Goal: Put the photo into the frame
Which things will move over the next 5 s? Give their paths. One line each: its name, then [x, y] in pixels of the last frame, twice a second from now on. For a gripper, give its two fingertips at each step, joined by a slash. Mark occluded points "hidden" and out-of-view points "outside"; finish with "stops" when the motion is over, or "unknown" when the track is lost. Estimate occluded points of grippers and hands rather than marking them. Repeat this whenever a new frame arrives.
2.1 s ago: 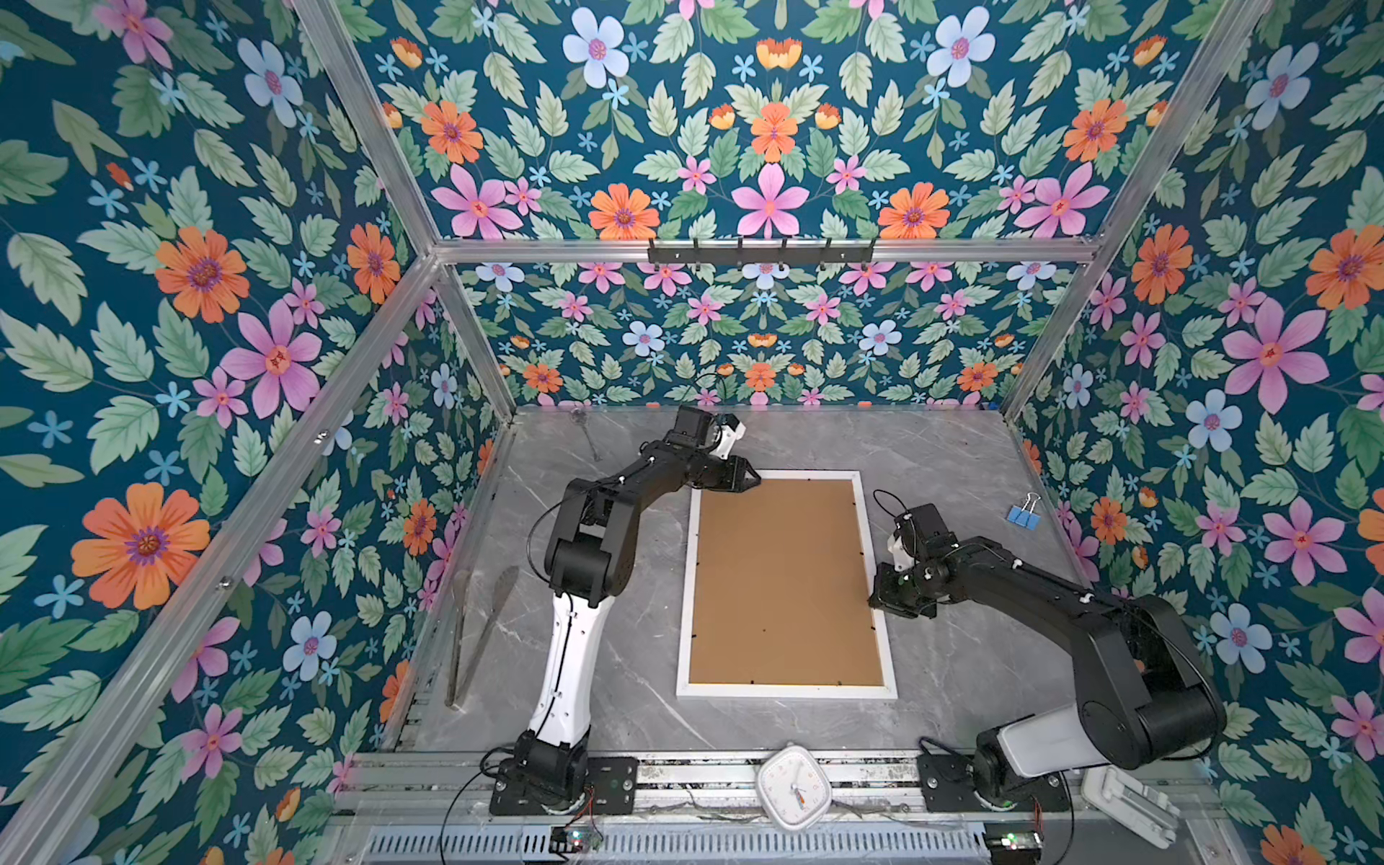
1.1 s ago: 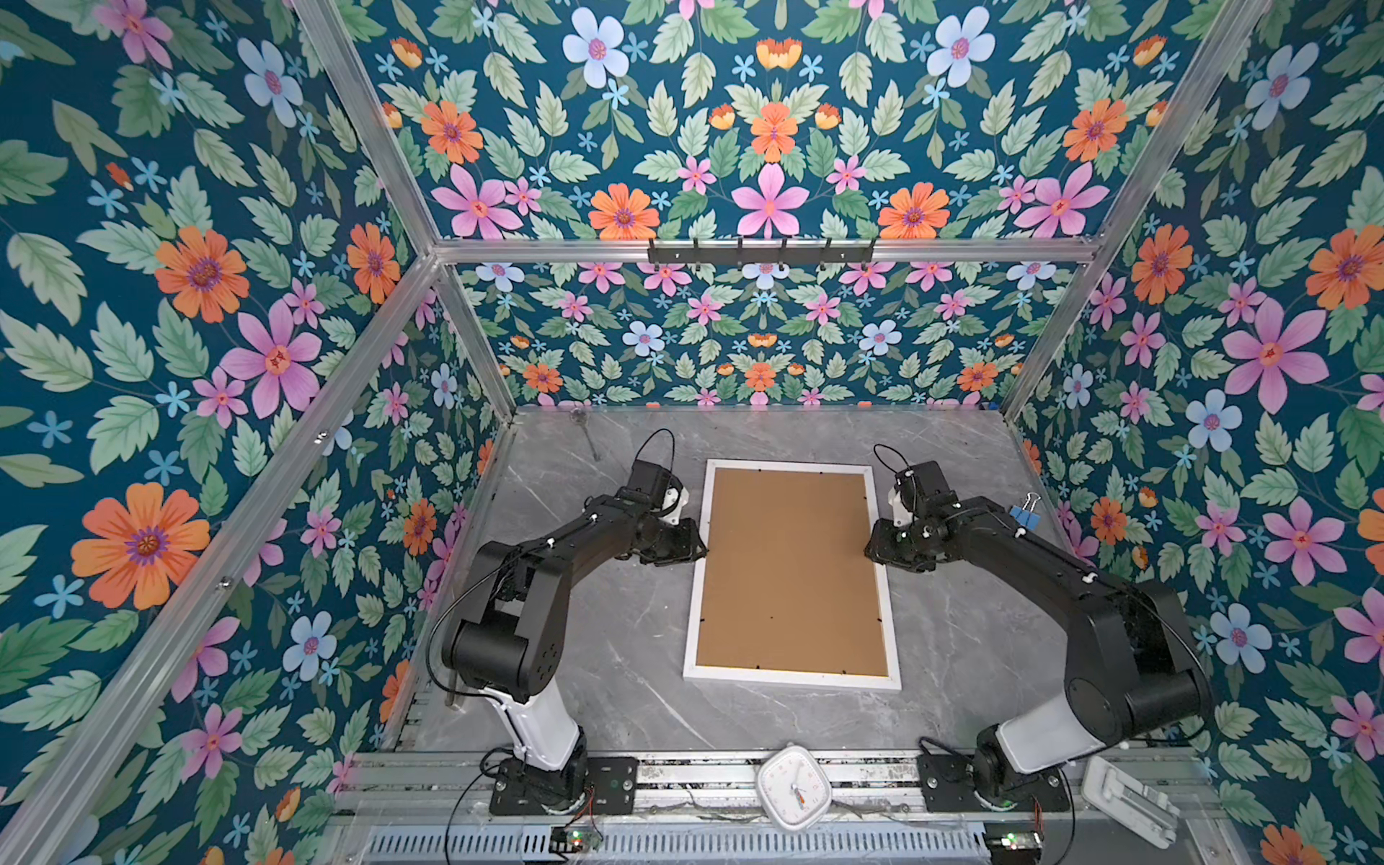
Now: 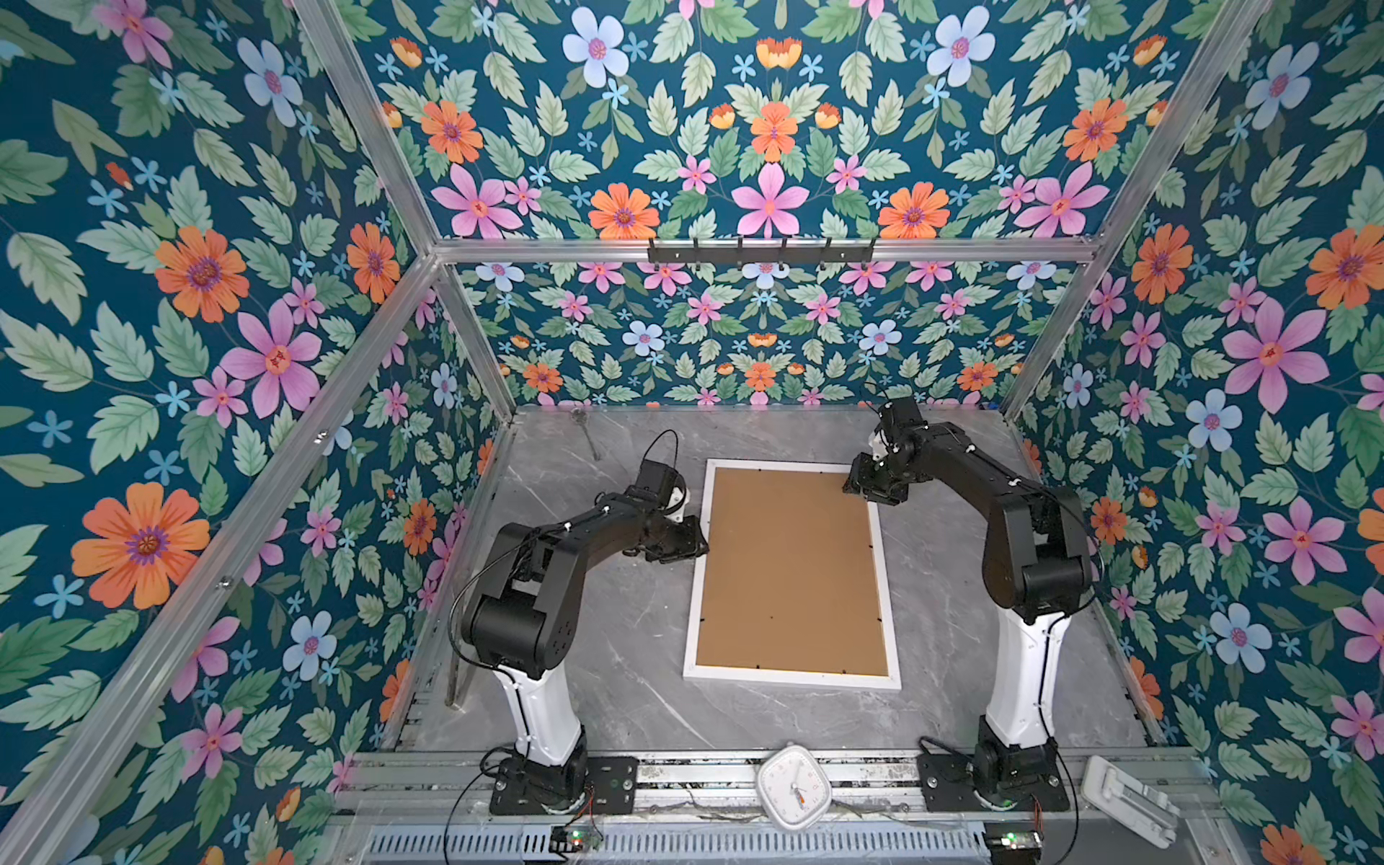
white picture frame with photo: [792, 569] [792, 569] [792, 569] [792, 569] [792, 569] [792, 569] [792, 569] [793, 569] [790, 560] [800, 542] [807, 536]
robot's left gripper: [690, 552]/[705, 549] [691, 552]/[705, 549] [691, 552]/[705, 550] [691, 553]/[704, 550] [697, 553]/[708, 551] [689, 546]/[706, 543] [685, 592]/[703, 589] [693, 610]/[711, 606] [699, 609]/[716, 604] [726, 597]/[744, 592] [731, 587]/[746, 583]
robot's right gripper: [847, 488]/[869, 496] [844, 490]/[866, 498] [844, 490]/[866, 498] [844, 489]/[866, 497] [845, 472]/[866, 479] [849, 472]/[871, 481] [862, 521]/[887, 532] [861, 577]/[892, 594] [855, 555]/[885, 571] [856, 519]/[886, 531] [867, 533]/[901, 541]

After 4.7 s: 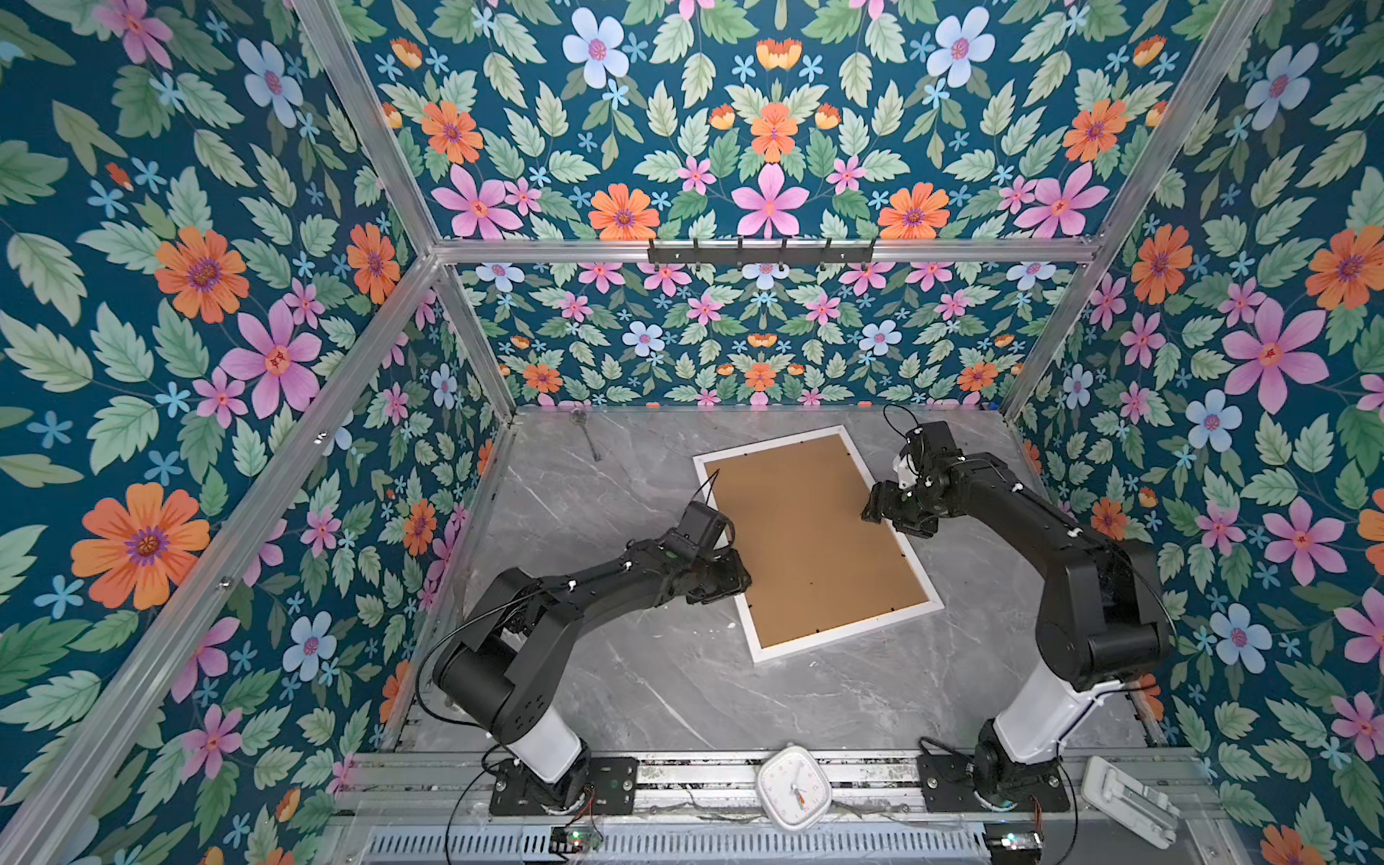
robot's right gripper: [864, 516]/[895, 527] [870, 548]/[905, 556] [867, 564]/[902, 569] [838, 576]/[872, 573] [828, 585]/[866, 575] [811, 597]/[852, 573] [779, 632]/[813, 586] [755, 662]/[776, 611] [754, 660]/[768, 613] [747, 640]/[761, 602] [748, 626]/[759, 599]

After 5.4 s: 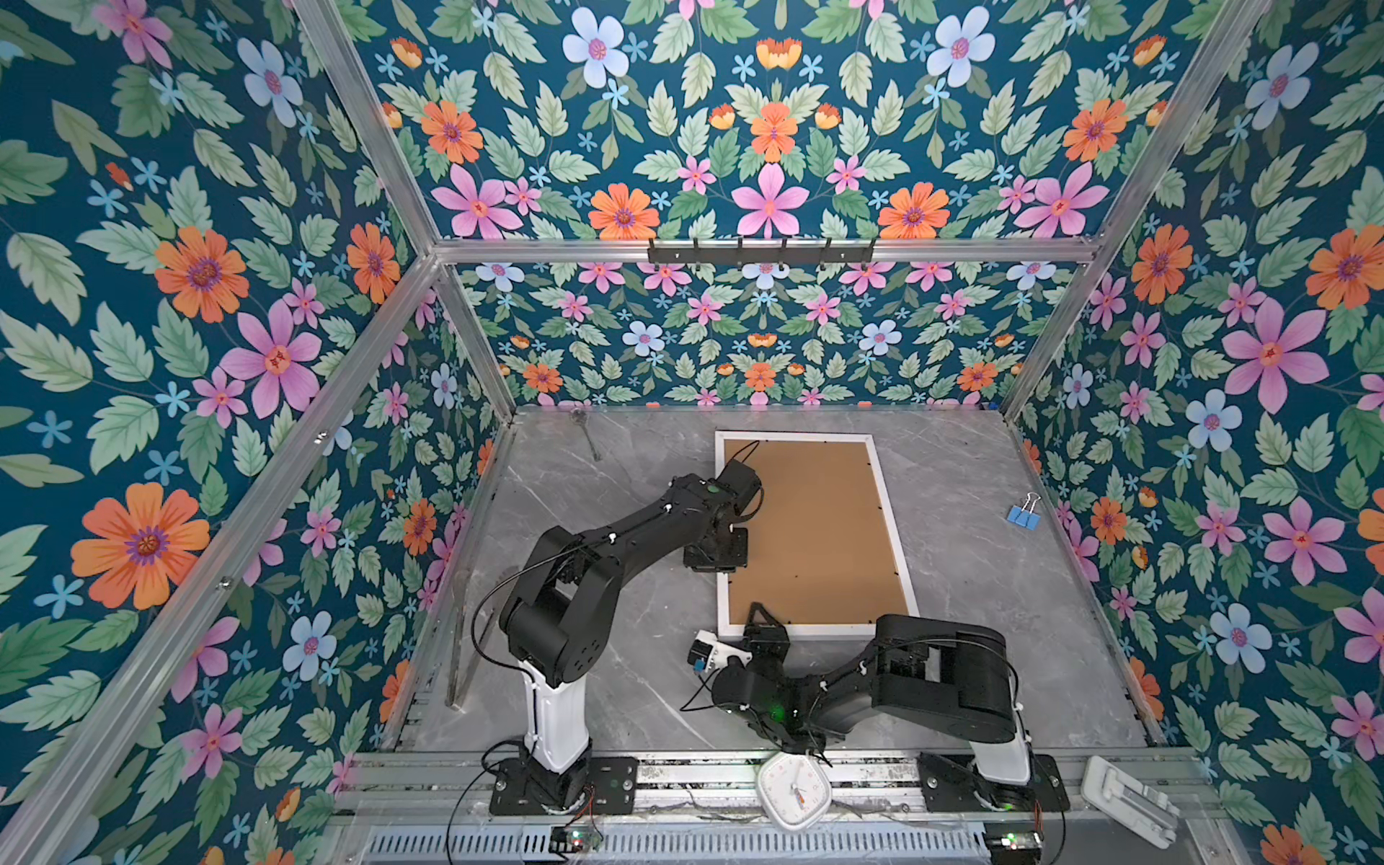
white picture frame with photo: [807, 532] [807, 530] [807, 527] [804, 517] [804, 498] [796, 478] [771, 469] [740, 471] [731, 475] [724, 493] [722, 525]
robot's left gripper: [719, 568]/[727, 568] [707, 564]/[731, 564] [672, 562]/[697, 559] [636, 563]/[661, 557] [627, 561]/[651, 552] [616, 551]/[639, 540] [607, 526]/[631, 510] [576, 525]/[599, 504] [566, 517]/[588, 495] [572, 499]/[591, 477] [581, 502]/[597, 481]
robot's right gripper: [753, 622]/[759, 603] [754, 618]/[757, 606] [754, 611]/[756, 600] [743, 585]/[747, 574] [742, 545]/[749, 533] [773, 515]/[784, 501] [777, 518]/[789, 501] [776, 513]/[786, 497] [802, 494]/[812, 482] [821, 487]/[827, 478] [827, 486]/[831, 485]

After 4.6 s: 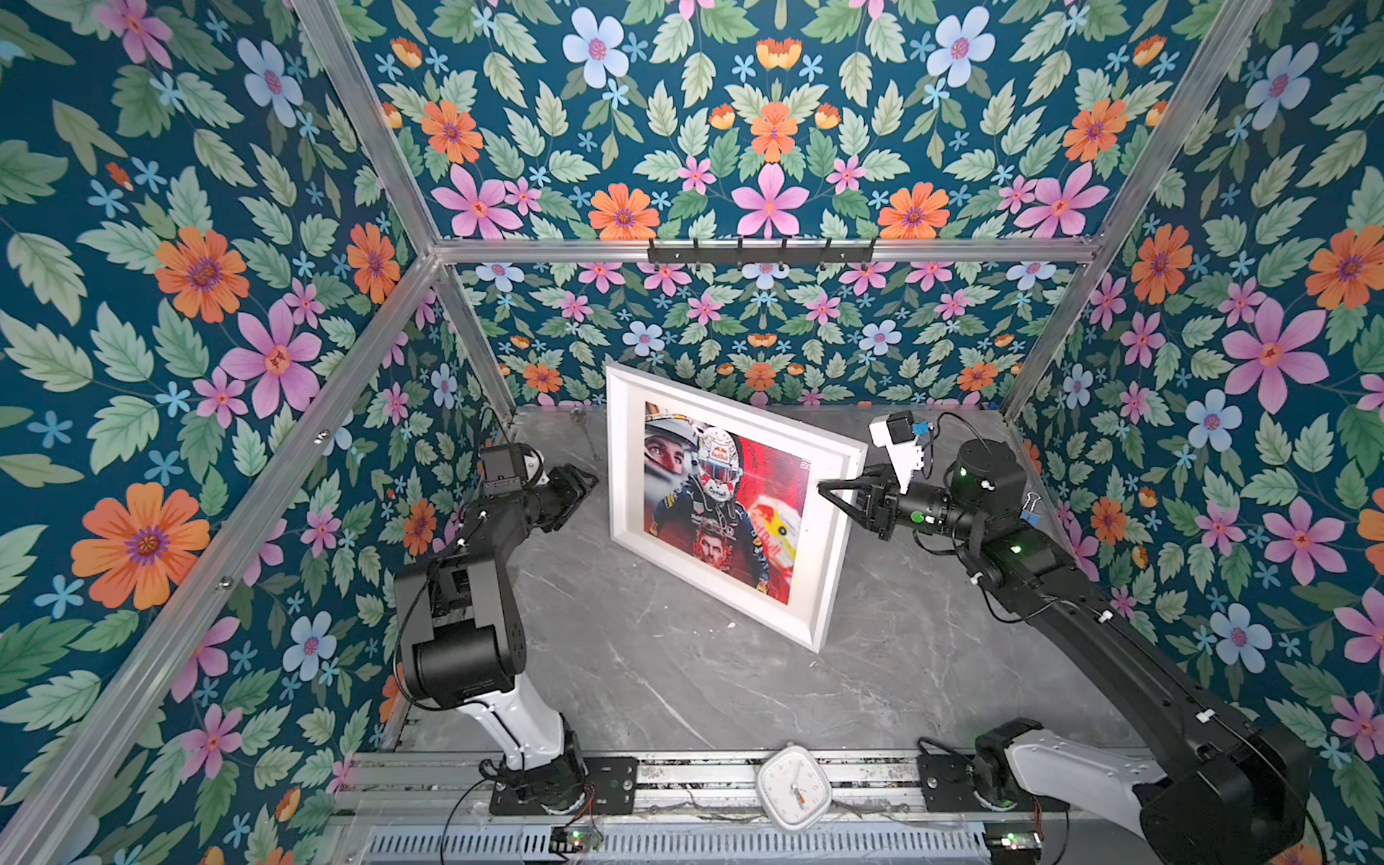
white picture frame with photo: [722, 497] [722, 532] [724, 536] [726, 542] [731, 538] [734, 538] [735, 540] [740, 541] [749, 543] [759, 542] [765, 540]
robot's left gripper: [576, 500]/[594, 478] [581, 508]/[598, 487] [587, 535]/[603, 513] [591, 543]/[608, 522] [593, 548]/[610, 527] [597, 551]/[614, 530] [601, 556]/[618, 536] [610, 563]/[628, 543] [618, 569]/[637, 551] [639, 583]/[659, 566] [647, 584]/[668, 567]
robot's right gripper: [820, 487]/[826, 480] [829, 484]/[833, 485] [835, 480]/[837, 486] [834, 492]/[835, 500] [832, 487]/[834, 495] [837, 485]/[839, 499] [843, 479]/[849, 502] [855, 480]/[870, 505] [860, 525]/[884, 548] [856, 536]/[883, 557] [856, 515]/[883, 534]

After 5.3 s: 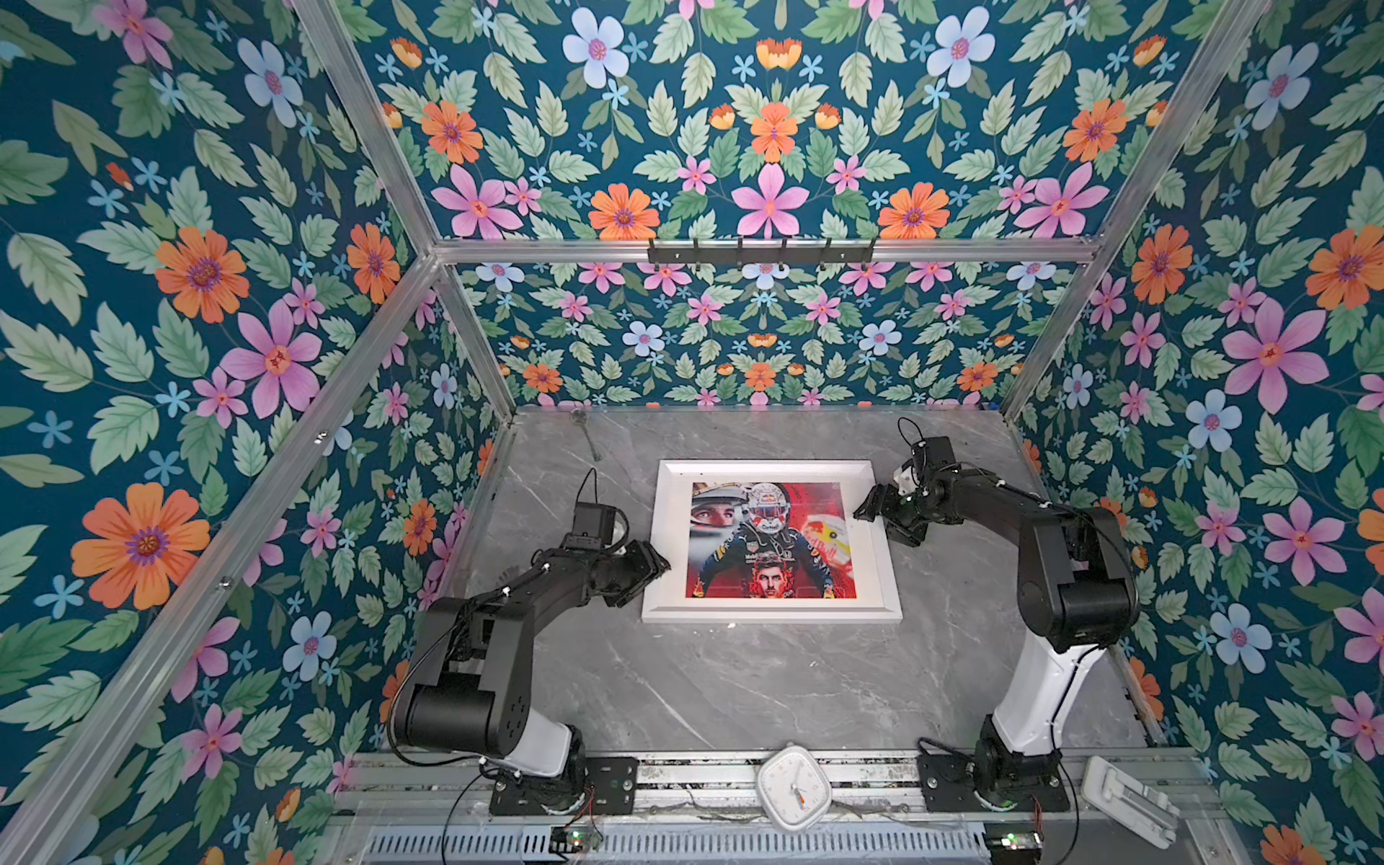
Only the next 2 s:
robot's left gripper: [645, 584]/[668, 565] [601, 533]/[647, 512] [550, 525]/[604, 517] [544, 546]/[597, 539] [532, 526]/[585, 515]
robot's right gripper: [856, 514]/[884, 533] [878, 501]/[915, 520] [910, 524]/[962, 533] [917, 531]/[971, 535] [923, 527]/[975, 532]

